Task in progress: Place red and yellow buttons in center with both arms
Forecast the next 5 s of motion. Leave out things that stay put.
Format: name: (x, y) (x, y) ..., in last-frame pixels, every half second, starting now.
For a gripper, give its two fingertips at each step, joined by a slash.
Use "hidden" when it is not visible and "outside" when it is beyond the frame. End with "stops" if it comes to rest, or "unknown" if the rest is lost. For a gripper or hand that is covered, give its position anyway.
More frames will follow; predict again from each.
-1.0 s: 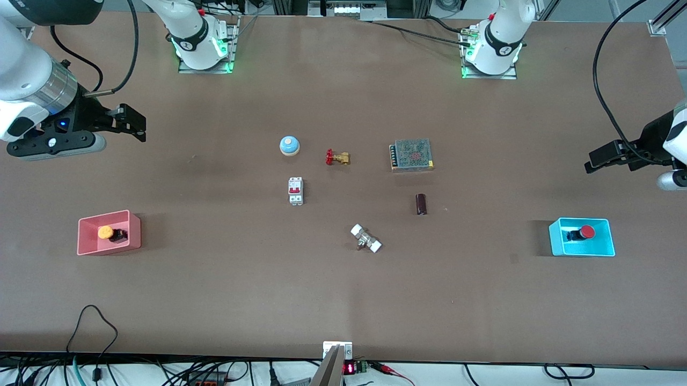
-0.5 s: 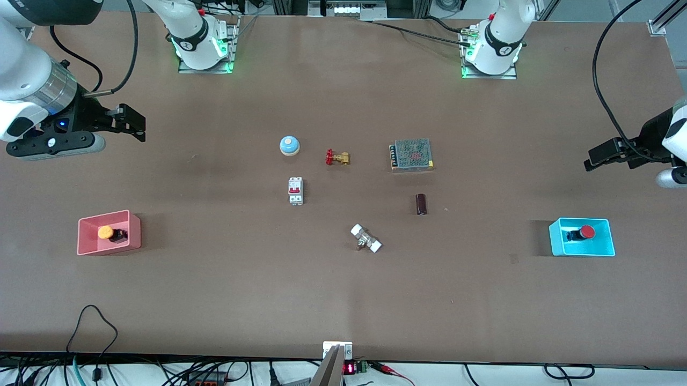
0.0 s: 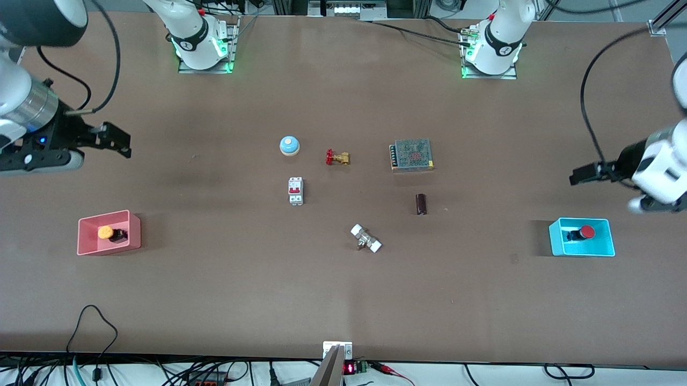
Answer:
robot's left gripper: (572, 181)/(609, 178) (576, 215)/(608, 209) (568, 228)/(597, 222) (574, 236)/(603, 234) (573, 234)/(603, 235) (569, 230)/(598, 232) (567, 229)/(596, 232) (569, 231)/(592, 233) (571, 232)/(587, 233) (572, 232)/(585, 233) (593, 235)/(607, 236)
robot's right gripper: (85, 158)/(128, 154) (78, 179)/(118, 173) (61, 224)/(96, 215) (75, 244)/(109, 234) (87, 248)/(119, 238) (95, 247)/(125, 237) (95, 246)/(125, 234) (102, 244)/(124, 235) (108, 242)/(122, 236) (109, 242)/(122, 236) (103, 243)/(116, 237)

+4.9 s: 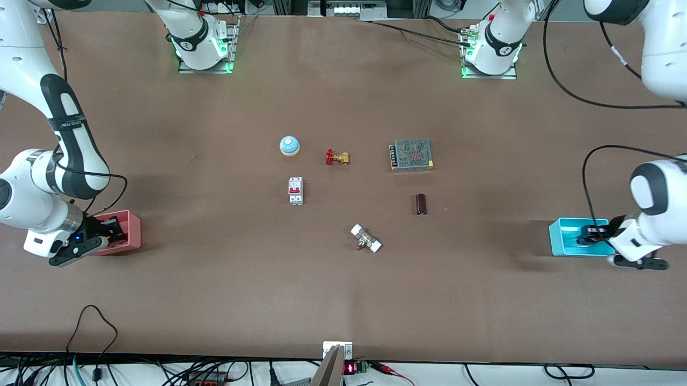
red push button: (589, 237) (605, 222) (534, 194) (515, 190) (504, 187) stops
robot's left gripper: (583, 236)/(597, 237) (596, 218)/(611, 220) (527, 191)/(540, 194) (504, 187)/(516, 189) (497, 184)/(509, 186) (499, 193)/(522, 197) (544, 216)/(579, 220) (575, 205)/(614, 204) (584, 201)/(625, 199) (585, 195)/(625, 192) (587, 188)/(629, 185)
robot's right gripper: (108, 243)/(120, 237) (92, 224)/(107, 218) (191, 216)/(205, 214) (225, 223)/(238, 222) (230, 221)/(243, 220) (232, 221)/(245, 220) (222, 225)/(248, 222) (142, 200)/(177, 202) (44, 142)/(85, 146) (58, 134)/(100, 137) (59, 134)/(100, 137)

